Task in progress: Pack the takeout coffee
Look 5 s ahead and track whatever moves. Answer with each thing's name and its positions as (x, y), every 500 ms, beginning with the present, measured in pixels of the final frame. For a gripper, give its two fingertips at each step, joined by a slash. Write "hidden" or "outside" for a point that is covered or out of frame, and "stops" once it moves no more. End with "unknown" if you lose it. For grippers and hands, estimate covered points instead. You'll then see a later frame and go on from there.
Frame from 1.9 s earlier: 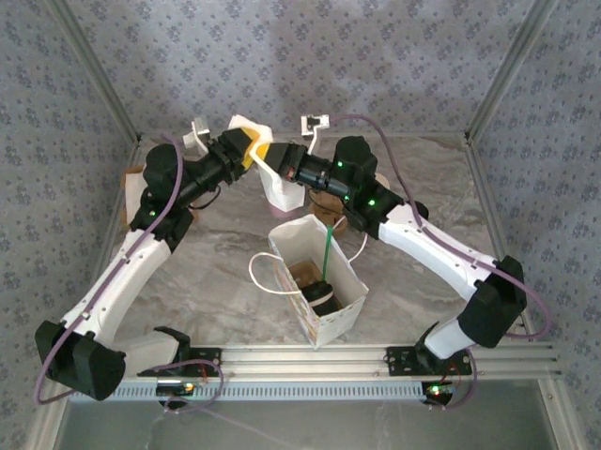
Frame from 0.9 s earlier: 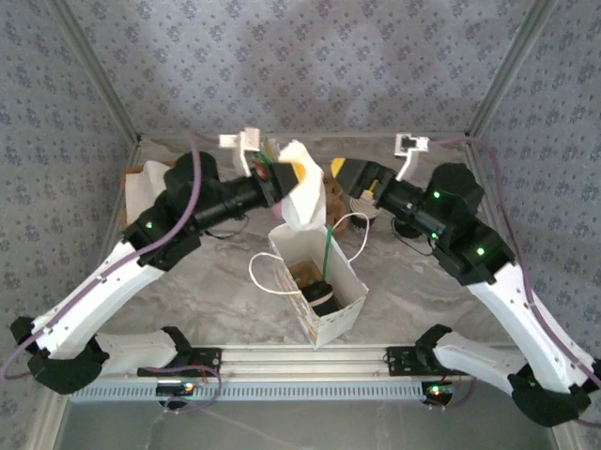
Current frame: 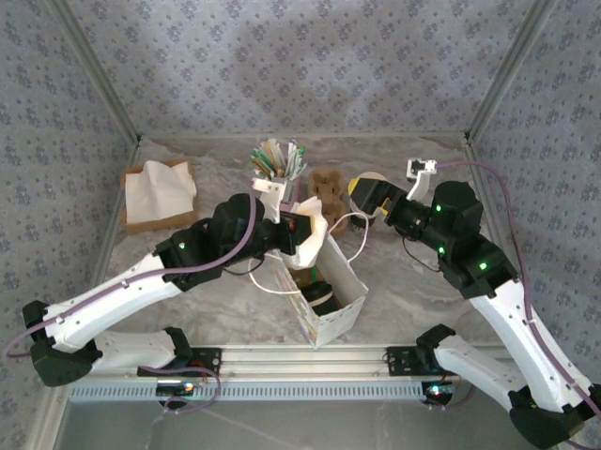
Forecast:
white paper napkin: (306, 234) (310, 247) (302, 256) (301, 260) (300, 264) (301, 262) stops
robot's left gripper: (312, 220)/(312, 220) (317, 234)/(317, 234) (306, 240)/(306, 240) (304, 242)/(306, 242) (299, 244)/(307, 246) (292, 239)/(314, 243) (282, 214)/(295, 216) (291, 211)/(293, 212) (296, 227)/(296, 227) (295, 230)/(300, 232) (278, 208)/(308, 216)
robot's right gripper: (352, 184)/(373, 193) (354, 185)/(374, 194) (355, 186)/(375, 196) (355, 187)/(375, 196) (358, 187)/(377, 196) (361, 187)/(380, 196) (361, 188)/(379, 199) (360, 189)/(379, 200) (360, 190)/(378, 201) (361, 193)/(379, 203) (359, 202)/(378, 212)

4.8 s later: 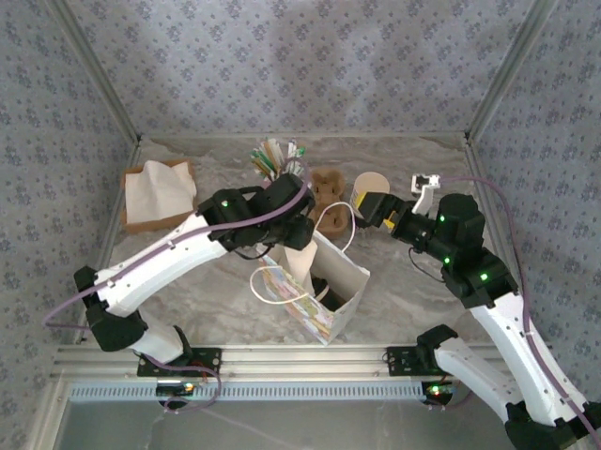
white paper napkin: (300, 258) (299, 257) (299, 257) (299, 257) (299, 257) (311, 252) (324, 247) (333, 243) stops
white paper bag with handles: (313, 279) (313, 279) (313, 279) (313, 279) (313, 279) (321, 276) (330, 272) stops
coffee cup with black lid: (317, 293) (317, 293) (317, 293) (317, 293) (317, 293) (321, 292) (325, 290) stops
robot's left gripper: (292, 226)/(305, 230) (220, 218)/(259, 225) (187, 271)/(212, 271) (221, 303)/(232, 301) (248, 289)/(254, 287) (264, 275)/(270, 272) (287, 246)/(292, 244) (294, 229)/(300, 226) (216, 221)/(241, 204) (160, 241)/(190, 225) (155, 240)/(187, 229)
robot's right gripper: (359, 198)/(378, 209) (359, 210)/(379, 220) (357, 225)/(378, 236) (355, 248)/(375, 259) (348, 258)/(369, 269) (349, 262)/(370, 273) (353, 264)/(374, 275) (359, 265)/(381, 278) (387, 251)/(416, 263) (413, 238)/(449, 248) (433, 247)/(466, 263)

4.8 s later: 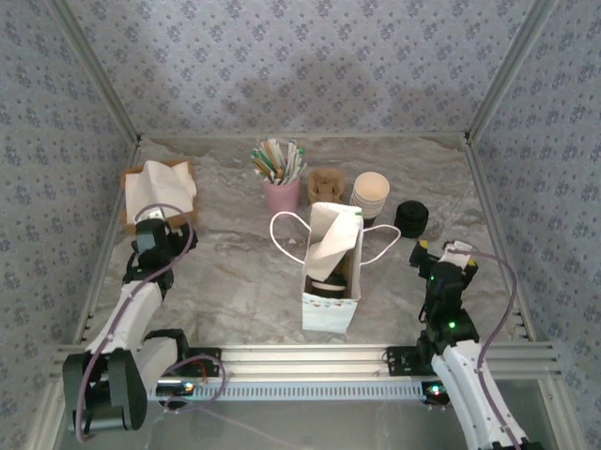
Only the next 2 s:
robot's left gripper: (151, 239)/(184, 227) (160, 229)/(191, 220) (166, 221)/(199, 216) (171, 216)/(203, 213) (171, 215)/(203, 213)
robot's right gripper: (426, 243)/(460, 257) (431, 241)/(462, 257) (410, 215)/(444, 221) (402, 212)/(435, 214) (402, 212)/(435, 214)

